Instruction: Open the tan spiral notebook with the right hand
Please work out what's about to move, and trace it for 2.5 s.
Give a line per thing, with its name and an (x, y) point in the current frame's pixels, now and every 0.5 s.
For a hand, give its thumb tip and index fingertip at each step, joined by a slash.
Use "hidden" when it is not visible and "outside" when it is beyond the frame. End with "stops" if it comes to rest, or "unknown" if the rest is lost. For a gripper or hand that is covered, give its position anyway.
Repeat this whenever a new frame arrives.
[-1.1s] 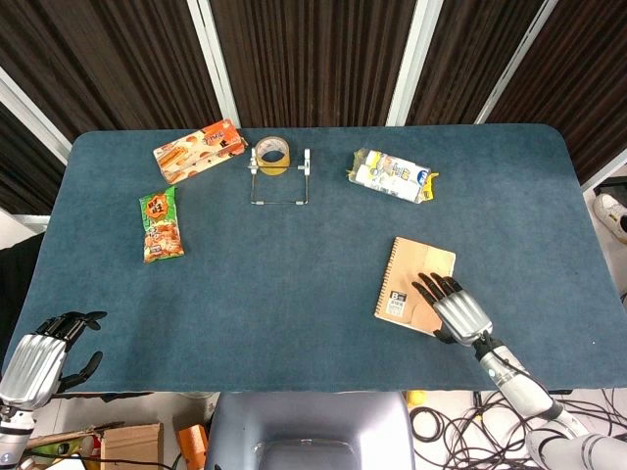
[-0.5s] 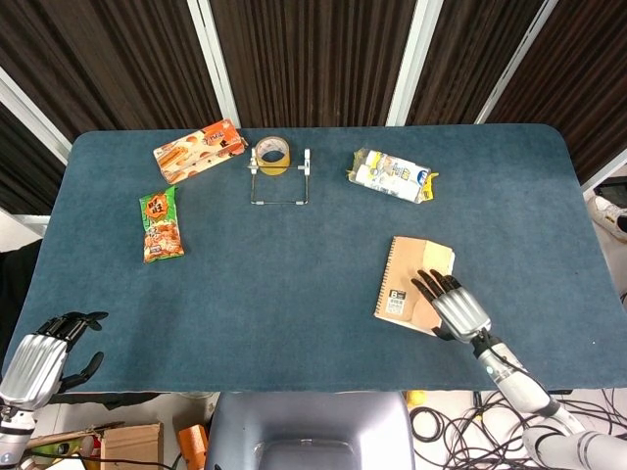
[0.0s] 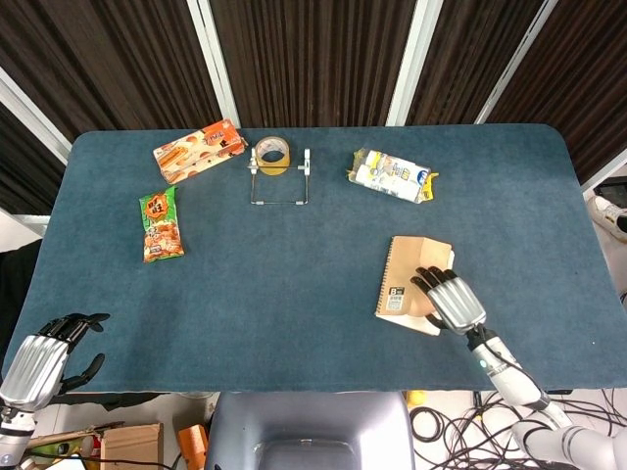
tan spiral notebook: (414, 284) (411, 278) (406, 274) (400, 270) (390, 268) (388, 267)
right robot hand: (427, 316)/(411, 280) (404, 293)/(389, 260) (377, 277)/(354, 250) (362, 266)/(339, 226) (367, 258)/(346, 215) (433, 302)/(425, 249)

